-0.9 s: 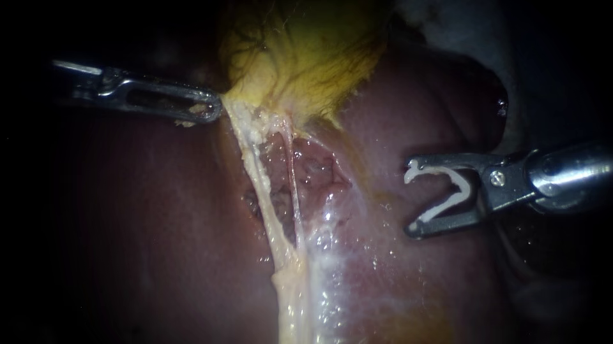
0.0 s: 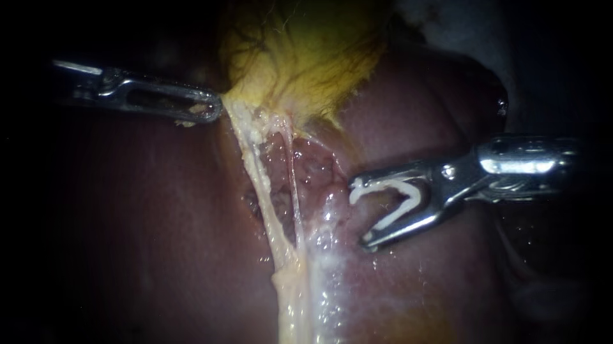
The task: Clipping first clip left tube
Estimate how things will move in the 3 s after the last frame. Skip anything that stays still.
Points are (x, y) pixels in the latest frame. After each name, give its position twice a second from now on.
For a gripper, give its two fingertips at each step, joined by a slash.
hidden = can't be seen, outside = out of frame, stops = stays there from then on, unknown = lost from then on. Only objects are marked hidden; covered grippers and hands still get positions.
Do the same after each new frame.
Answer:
white surgical clip: (387, 205) (355, 218) (323, 231) (306, 227) (293, 228) (279, 255) (280, 256)
right gripper: (351, 184)/(364, 246) (321, 202)/(337, 257) (292, 220)/(309, 269) (276, 219)/(291, 261) (263, 223)/(279, 263) (249, 247)/(272, 291) (249, 260)/(265, 288)

